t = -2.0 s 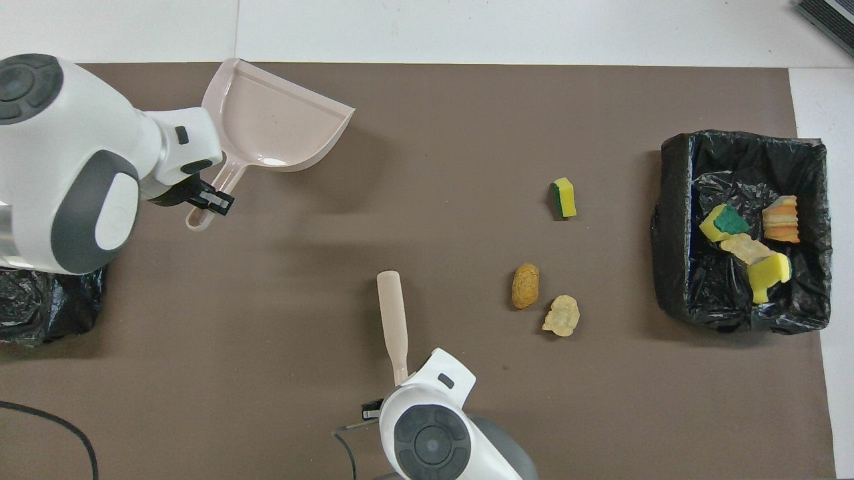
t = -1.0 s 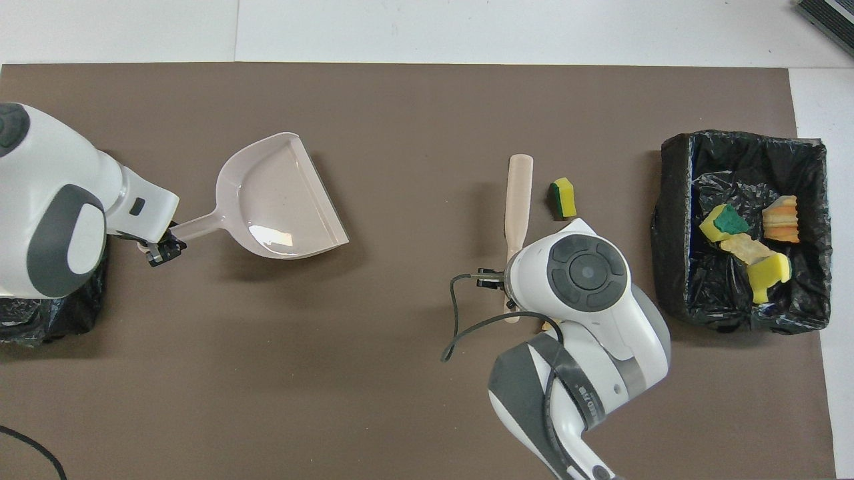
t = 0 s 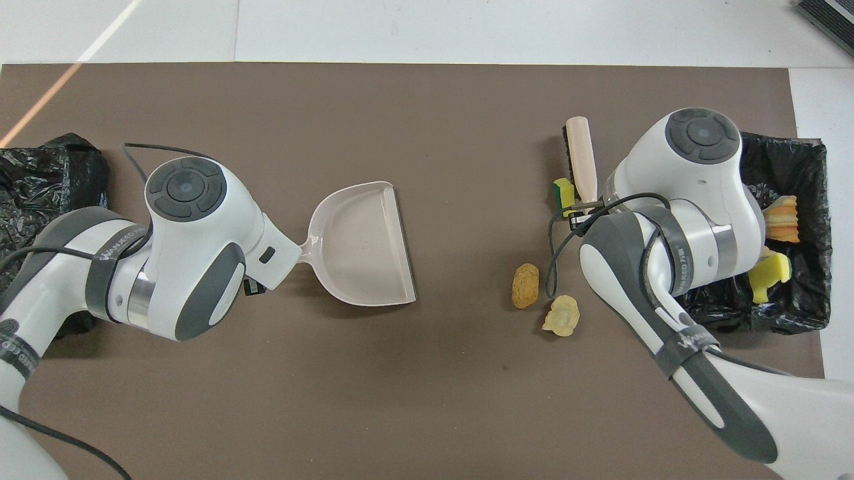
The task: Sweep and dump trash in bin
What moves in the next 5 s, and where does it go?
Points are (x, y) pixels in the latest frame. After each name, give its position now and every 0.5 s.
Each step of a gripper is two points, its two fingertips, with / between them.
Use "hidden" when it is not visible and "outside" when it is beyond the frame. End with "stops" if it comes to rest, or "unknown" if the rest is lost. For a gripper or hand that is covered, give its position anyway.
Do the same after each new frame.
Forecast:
pale pink dustpan: (352, 248) (355, 268) (354, 267) (353, 264) (349, 260) (349, 261) (361, 264) (369, 266) (375, 268) stops
beige hand brush: (587, 192) (502, 237) (428, 286) (426, 317) (455, 329) (515, 331) (556, 356) (591, 376) (592, 371) (512, 329) (454, 331)
yellow and green sponge piece: (564, 196) (478, 231) (400, 278) (386, 300) (397, 299) (399, 300) (411, 304) (420, 306) (426, 309) (426, 310) (413, 312)
golden brown nugget: (526, 285) hidden (526, 285) hidden hidden (526, 285) (526, 285) (526, 285) (515, 280) (474, 261) (441, 250)
striped bread piece: (562, 316) hidden (562, 316) hidden hidden hidden (562, 316) (560, 315) (541, 310) (487, 295) (463, 292)
robot's left gripper: (267, 284)/(265, 267) (266, 296)/(263, 279) (270, 295)/(267, 278) (271, 288)/(267, 272) (265, 286)/(262, 269) (264, 286)/(261, 269) (277, 290)/(274, 273) (289, 297)/(286, 280) stops
robot's right gripper: (592, 244)/(578, 246) (505, 278)/(492, 281) (443, 341)/(430, 344) (450, 363)/(435, 365) (478, 380)/(462, 382) (544, 380)/(527, 381) (572, 411)/(556, 411) (603, 440)/(587, 437) (605, 423)/(590, 419) (519, 375)/(504, 373) (464, 382)/(450, 383)

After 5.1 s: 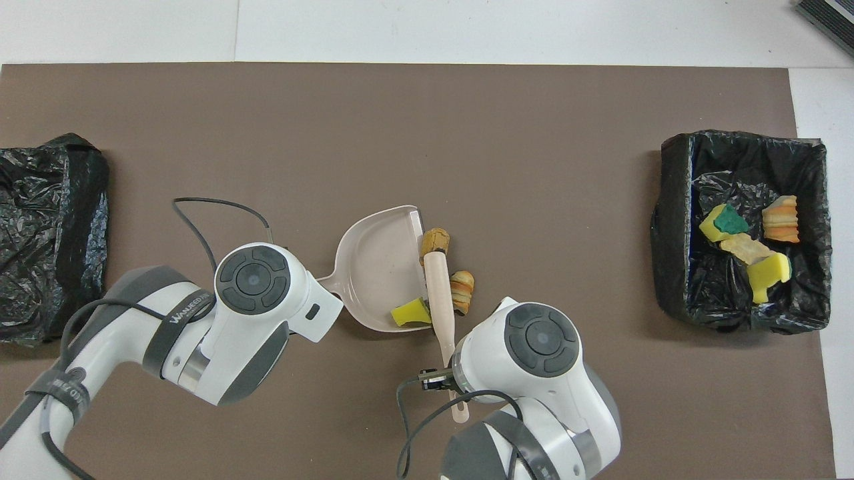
pale pink dustpan: (376, 272) (376, 272) (376, 272) (376, 272) (376, 272) (376, 272) (363, 255) (324, 220) (249, 198) (135, 205) (44, 235)
beige hand brush: (444, 332) (463, 319) (523, 309) (483, 313) (434, 325) (424, 324) (447, 320) (435, 330) (402, 366) (381, 409) (385, 419)
yellow and green sponge piece: (411, 312) (411, 309) (411, 309) (411, 309) (367, 297) (366, 297) (353, 280) (313, 248) (237, 227) (123, 236) (56, 255)
golden brown nugget: (435, 248) (453, 252) (446, 252) (439, 251) (378, 273) (375, 271) (362, 253) (322, 219) (248, 196) (137, 203) (72, 221)
striped bread piece: (459, 292) (459, 291) (458, 291) (455, 293) (403, 303) (396, 307) (384, 288) (346, 254) (273, 235) (160, 247) (57, 277)
robot's left gripper: (293, 299)/(290, 283) (294, 300)/(291, 283) (294, 300)/(291, 283) (294, 300)/(291, 283) (293, 300)/(291, 283) (293, 300)/(290, 283) (285, 290)/(282, 273) (236, 250)/(232, 232) (145, 225)/(143, 206) (23, 229)/(22, 209) outside
robot's right gripper: (462, 381)/(448, 383) (486, 368)/(471, 372) (551, 356)/(538, 360) (510, 356)/(498, 361) (458, 372)/(445, 377) (450, 373)/(436, 378) (472, 368)/(458, 373) (458, 380)/(442, 382) (410, 428)/(394, 429) outside outside

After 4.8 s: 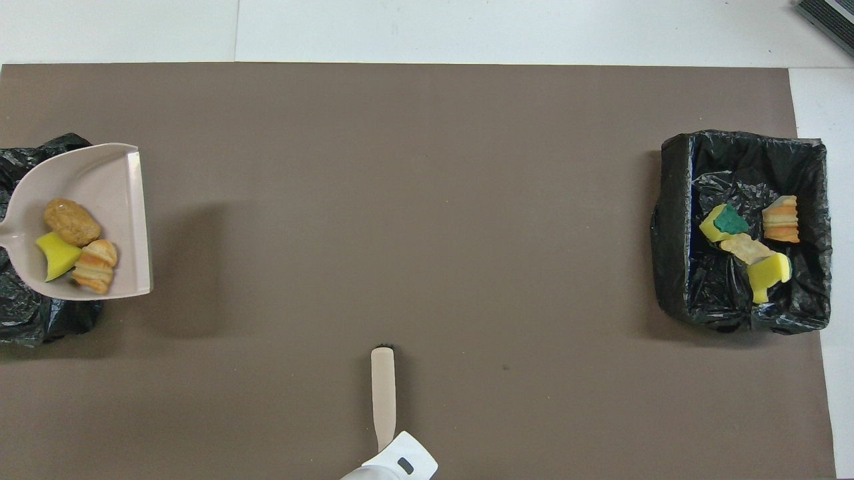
pale pink dustpan: (68, 223) (14, 252) (5, 232) hidden hidden hidden (13, 213) (75, 196) (162, 169) (244, 149) (325, 149)
golden brown nugget: (72, 221) hidden hidden hidden (31, 201) (47, 204) hidden hidden hidden hidden (47, 204)
striped bread piece: (95, 267) (8, 291) hidden hidden (32, 272) (25, 279) stops
robot's left gripper: outside outside outside outside outside outside outside outside (74, 233)/(61, 218) (201, 226)/(183, 218) (316, 227)/(299, 224)
robot's right gripper: outside outside (426, 440)/(372, 434) (508, 396)/(444, 384) (667, 304)/(593, 287) (722, 253)/(644, 240) (723, 250)/(645, 238) (733, 245)/(654, 232) (740, 231)/(663, 226) stops

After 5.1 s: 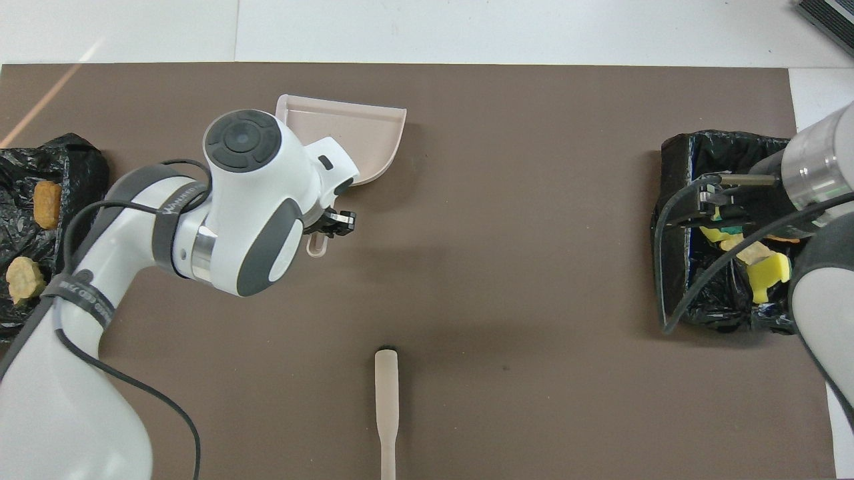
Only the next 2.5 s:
pale pink dustpan: (339, 149) (391, 171) (395, 179) stops
robot's left gripper: (332, 231)/(314, 228) (398, 254)/(381, 253) (377, 229)/(326, 231) (270, 181)/(214, 186) (147, 194)/(86, 189) (92, 214)/(22, 208)

